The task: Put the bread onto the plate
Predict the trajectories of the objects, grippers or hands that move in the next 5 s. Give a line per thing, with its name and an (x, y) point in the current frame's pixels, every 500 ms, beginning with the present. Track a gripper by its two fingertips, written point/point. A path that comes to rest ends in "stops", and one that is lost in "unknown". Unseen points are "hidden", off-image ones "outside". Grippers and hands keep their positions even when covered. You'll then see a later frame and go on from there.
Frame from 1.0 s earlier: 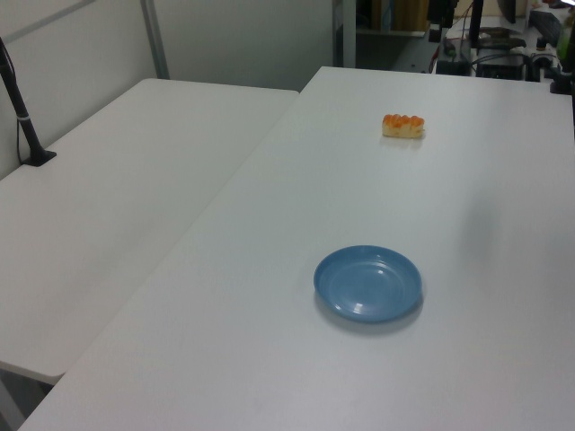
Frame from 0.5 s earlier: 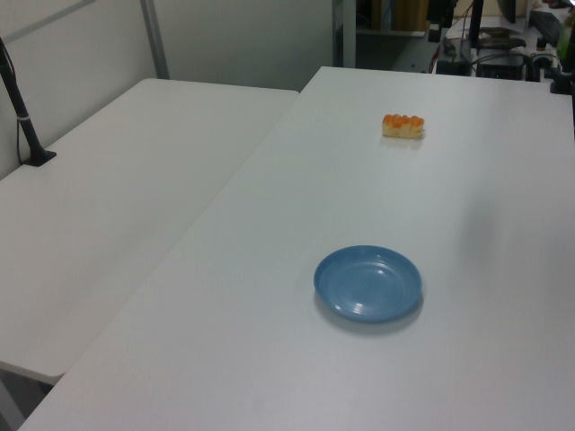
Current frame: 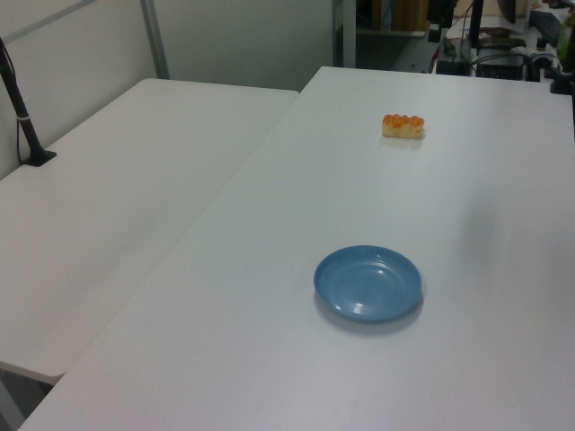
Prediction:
gripper: (446, 28)/(435, 42) (446, 28)/(435, 42) (446, 28)/(435, 42) (446, 30)/(435, 44) (443, 30)/(438, 44) (443, 32)/(440, 47) (452, 27)/(450, 42) (443, 38)/(438, 54) (418, 83)/(411, 103) (411, 103)/(403, 123) (409, 120)/(405, 131)

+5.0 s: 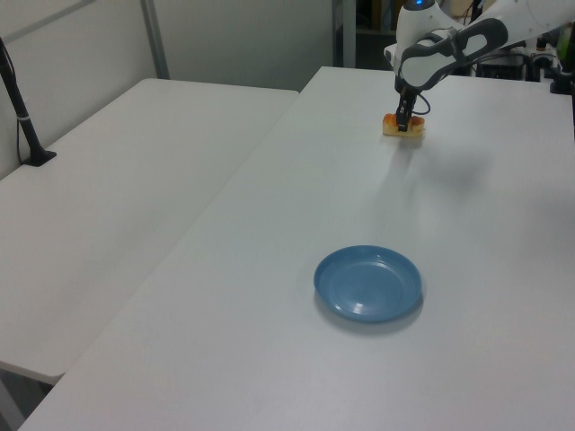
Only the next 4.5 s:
orange-topped bread: (403, 126) (401, 108) (394, 105) (382, 164) (369, 224) (363, 265) (362, 276) stops
gripper: (409, 121)/(405, 131) (405, 107)/(403, 110) (396, 107)/(394, 110) (382, 165)/(379, 168) (369, 234)/(367, 238) (368, 263)/(365, 268) (371, 254)/(355, 278) (377, 200)/(353, 225) (416, 86)/(395, 107) (440, 37)/(424, 56)

